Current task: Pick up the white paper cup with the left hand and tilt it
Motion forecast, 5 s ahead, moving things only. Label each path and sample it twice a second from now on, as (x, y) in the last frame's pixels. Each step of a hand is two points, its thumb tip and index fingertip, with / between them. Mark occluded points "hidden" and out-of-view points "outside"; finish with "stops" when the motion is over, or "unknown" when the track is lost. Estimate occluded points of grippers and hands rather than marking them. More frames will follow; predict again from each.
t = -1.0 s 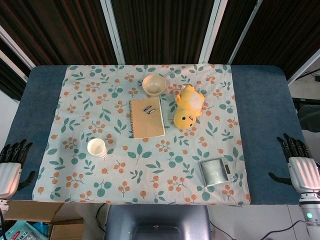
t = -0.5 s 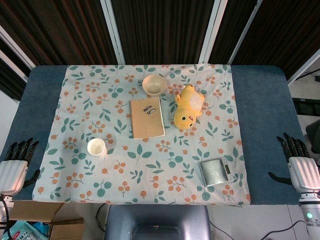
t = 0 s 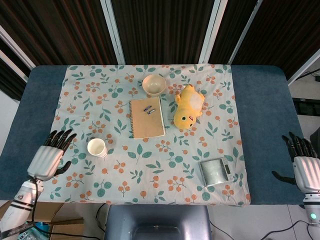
white paper cup: (98, 148) (98, 148) (98, 148) (98, 148) (98, 148) (111, 147) (112, 143) (110, 145) (109, 147) (108, 150) (108, 151)
left robot hand: (70, 161)/(76, 134) (98, 160)/(111, 135) (96, 161)/(109, 138) (96, 158)/(107, 137) (98, 156)/(105, 139) (107, 153)/(112, 138) (108, 148)/(111, 135) (107, 151)/(108, 132) (107, 153)/(109, 129) (109, 157)/(116, 132) (110, 164)/(121, 141)
right robot hand: (272, 172)/(282, 136) (275, 170)/(287, 134) (278, 169)/(291, 133) (277, 170)/(289, 135) (277, 172)/(288, 136) (276, 172)/(287, 137) (275, 173)/(285, 138) (274, 173)/(283, 138) (274, 173)/(283, 138) (274, 172)/(284, 136) (277, 170)/(289, 134)

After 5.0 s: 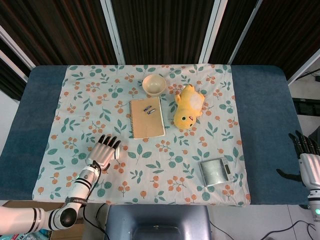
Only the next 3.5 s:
white paper cup: (108, 151) (108, 151) (108, 151) (119, 148) (117, 139) (105, 140) (104, 144) (104, 146)
left robot hand: (110, 164)/(121, 141) (113, 162)/(123, 140) (113, 160)/(120, 145) (123, 154)/(129, 138) (121, 143)/(122, 127) (109, 144)/(106, 128) (108, 147)/(103, 127) (105, 148)/(98, 124)
right robot hand: (277, 170)/(289, 134) (277, 170)/(290, 134) (277, 170)/(289, 135) (276, 171)/(287, 136) (274, 173)/(283, 137) (271, 173)/(281, 138) (272, 173)/(281, 138) (273, 173)/(284, 137)

